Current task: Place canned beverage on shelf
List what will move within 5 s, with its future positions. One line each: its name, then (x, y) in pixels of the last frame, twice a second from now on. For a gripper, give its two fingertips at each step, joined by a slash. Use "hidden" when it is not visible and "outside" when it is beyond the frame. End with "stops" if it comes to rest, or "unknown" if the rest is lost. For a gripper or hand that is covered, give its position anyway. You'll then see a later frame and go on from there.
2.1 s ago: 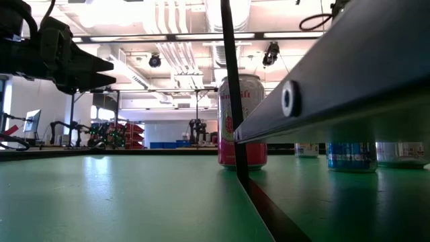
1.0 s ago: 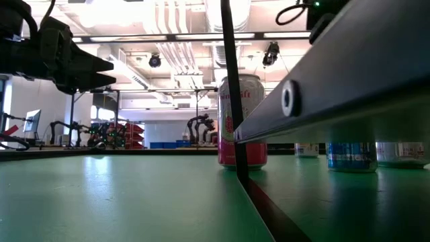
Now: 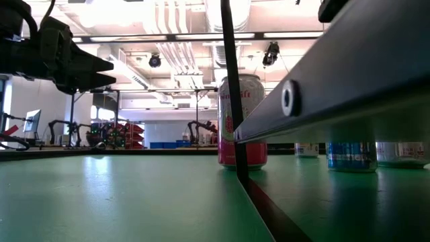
robot's right gripper: (366, 54)/outside (364, 71)/outside (367, 90)/outside (368, 107)/outside (369, 111)/(422, 113) (377, 88)/(427, 93) (403, 58)/outside outside outside outside outside

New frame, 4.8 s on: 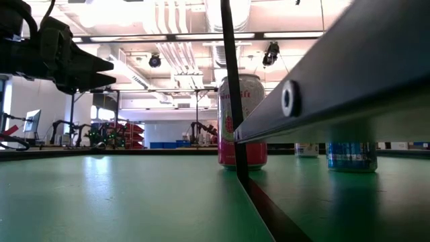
robot's right gripper: outside outside outside outside outside outside outside outside (368, 3)/(403, 28) (306, 18)/(349, 40) (229, 33)/(272, 54)

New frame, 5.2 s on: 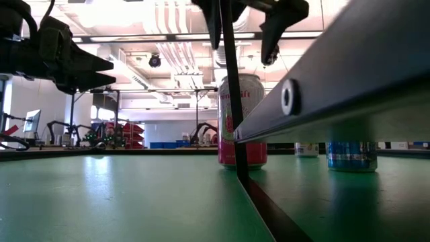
pink and white Spindrift can: (242, 122) (242, 122) (242, 122) (242, 122) (240, 121) (256, 89) (273, 58) hidden hidden hidden hidden
robot's right gripper: (216, 44)/(262, 60) (213, 59)/(264, 70) (214, 75)/(266, 82) (210, 94)/(264, 100) (217, 101)/(257, 106) (233, 63)/(269, 71) (275, 32)/(306, 41) (323, 38)/(356, 43) (386, 19)/(424, 26) outside outside

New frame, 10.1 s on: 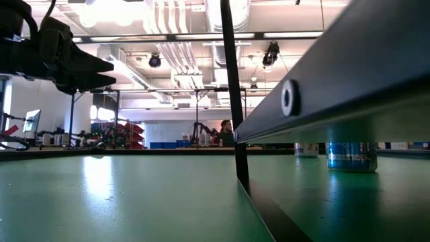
robot's right gripper: outside (333, 2)/(367, 21) (308, 60)/(333, 66) (305, 88)/(324, 93) (296, 96)/(315, 101) (296, 100)/(314, 103) (299, 100)/(313, 102) (303, 87)/(321, 89) (312, 60)/(333, 63) (336, 46)/(361, 50) (385, 32)/(417, 36)

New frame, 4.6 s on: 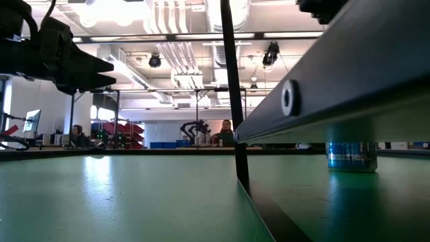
robot's right gripper: (347, 46)/(374, 50) (391, 26)/(424, 30) (399, 3)/outside outside outside outside outside outside outside outside outside

